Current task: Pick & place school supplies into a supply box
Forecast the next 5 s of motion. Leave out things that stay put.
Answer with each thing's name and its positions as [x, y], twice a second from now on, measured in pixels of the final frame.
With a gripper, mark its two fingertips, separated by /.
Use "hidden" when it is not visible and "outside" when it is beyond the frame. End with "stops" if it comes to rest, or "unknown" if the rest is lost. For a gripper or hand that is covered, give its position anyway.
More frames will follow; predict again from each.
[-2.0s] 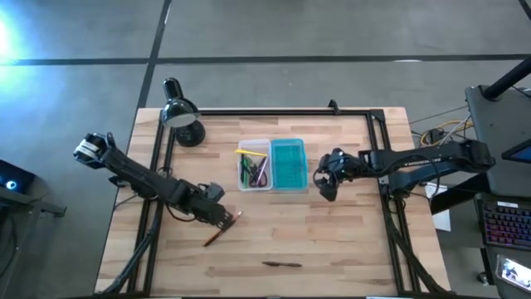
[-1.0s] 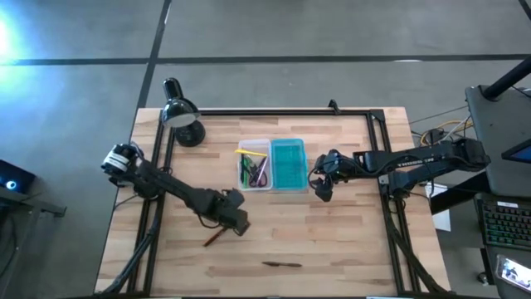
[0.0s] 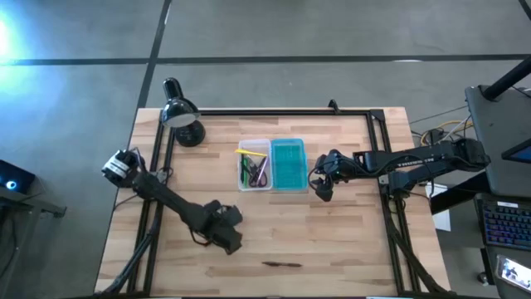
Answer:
dark pen: hidden hidden hidden [227, 228] [240, 191] [252, 164] [257, 162] [258, 167] stops
robot's left gripper: [233, 226]/[235, 231] [234, 226]/[236, 231] [231, 227]/[234, 232] [232, 225]/[232, 226] [251, 179]/[251, 179] [258, 154]/[258, 154] [256, 151]/[260, 151] [235, 139]/[241, 140] [232, 142]/[237, 144] [235, 154]/[240, 156] [245, 166]/[250, 168]

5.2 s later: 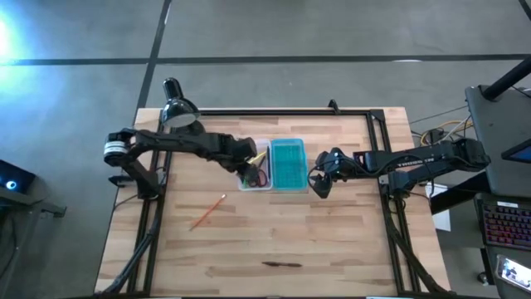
orange pencil: [207, 213] [207, 213] [207, 213] hidden [239, 223] [246, 228] [248, 228] [250, 229] [254, 229] [259, 230] [262, 231]
robot's left gripper: [241, 168]/[246, 171] [219, 191]/[224, 196] [202, 204]/[206, 208] [236, 223]/[240, 226] [218, 219]/[222, 222] [229, 235]/[234, 238] [233, 240]/[237, 244] [242, 238]/[245, 243] [256, 239]/[258, 245] [262, 232]/[265, 237] [253, 239]/[255, 245]
robot's right gripper: [311, 177]/[315, 170] [312, 178]/[316, 170] [312, 178]/[316, 170] [312, 178]/[316, 170] [312, 178]/[316, 170] [311, 196]/[314, 189] [291, 219]/[293, 216] [279, 224]/[280, 223] [267, 223]/[268, 222] [266, 215]/[267, 213] [263, 213]/[263, 212]

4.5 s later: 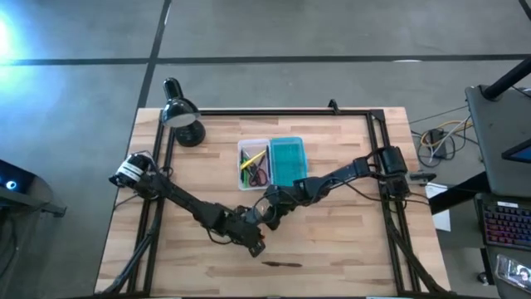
orange pencil: [259, 230] [262, 231] [262, 232] [268, 230] [280, 206] [280, 199] [281, 193] [281, 186] [278, 185] stops
robot's left gripper: [262, 232]/[265, 237] [253, 239]/[255, 245] [253, 240]/[255, 246] [270, 241]/[272, 247] [288, 210]/[290, 217] [282, 188]/[285, 194] [279, 193]/[282, 199] [276, 191]/[279, 196] [271, 188]/[274, 194] [268, 189]/[271, 194] [264, 190]/[267, 195]
robot's right gripper: [266, 215]/[267, 213] [263, 213]/[263, 212] [281, 223]/[282, 222] [301, 231]/[302, 229] [303, 226]/[304, 225] [312, 206]/[314, 205] [308, 194]/[309, 194] [305, 194]/[307, 194] [301, 189]/[303, 189] [296, 184]/[298, 183] [294, 174]/[296, 174]

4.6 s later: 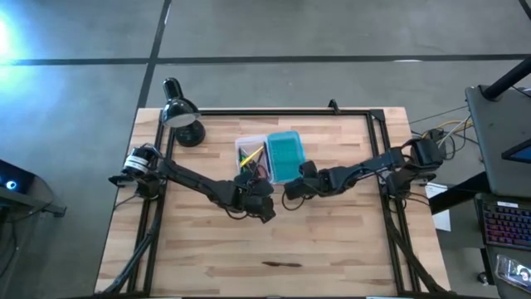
orange pencil: [275, 184] [275, 184] [275, 184] [276, 186] [283, 194] [291, 201] [294, 205] stops
robot's left gripper: [266, 189]/[270, 195] [264, 190]/[267, 195] [264, 190]/[267, 195] [264, 190]/[267, 195] [264, 190]/[268, 195] [265, 196]/[269, 201] [272, 199]/[276, 204] [283, 196]/[285, 201] [283, 198]/[283, 198] [282, 187]/[282, 187] [282, 186]/[282, 186]
robot's right gripper: [296, 182]/[298, 181] [295, 173]/[296, 173] [295, 180]/[297, 180] [294, 190]/[296, 189] [295, 199]/[296, 199] [316, 205]/[317, 205] [319, 211]/[319, 211] [319, 210]/[319, 210] [316, 211]/[316, 211] stops

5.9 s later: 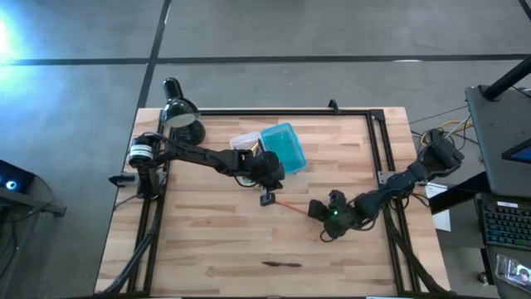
robot's left gripper: [282, 186]/[282, 186] [282, 185]/[282, 185] [282, 185]/[282, 185] [282, 185]/[282, 185] [282, 185]/[282, 185] [282, 186]/[282, 186] [279, 189]/[279, 193] [276, 194]/[274, 198] stops

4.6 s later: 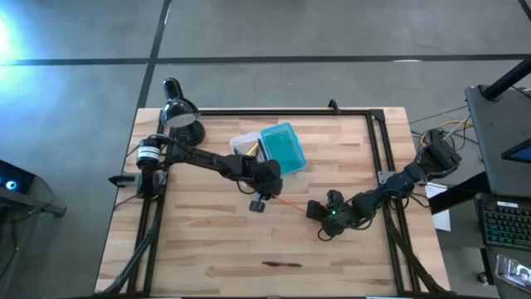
orange pencil: [288, 203] [289, 201] [281, 182] [267, 164] [250, 158] stops
robot's left gripper: [277, 195]/[276, 196] [275, 195]/[275, 195] [275, 187]/[275, 187] [257, 174]/[257, 174] [249, 172]/[249, 172] [250, 174]/[251, 174] [254, 173]/[256, 173] [263, 204]/[264, 206] [261, 213]/[262, 215] [252, 230]/[252, 233] [242, 241]/[242, 244]
robot's right gripper: [314, 216]/[314, 216] [316, 213]/[316, 213] [332, 193]/[332, 193] [335, 189]/[335, 189] [336, 189]/[336, 189] [337, 190]/[337, 190] [336, 191]/[336, 191] [334, 199]/[334, 199] [322, 213]/[322, 213] [318, 229]/[319, 223] [306, 257]/[306, 250]

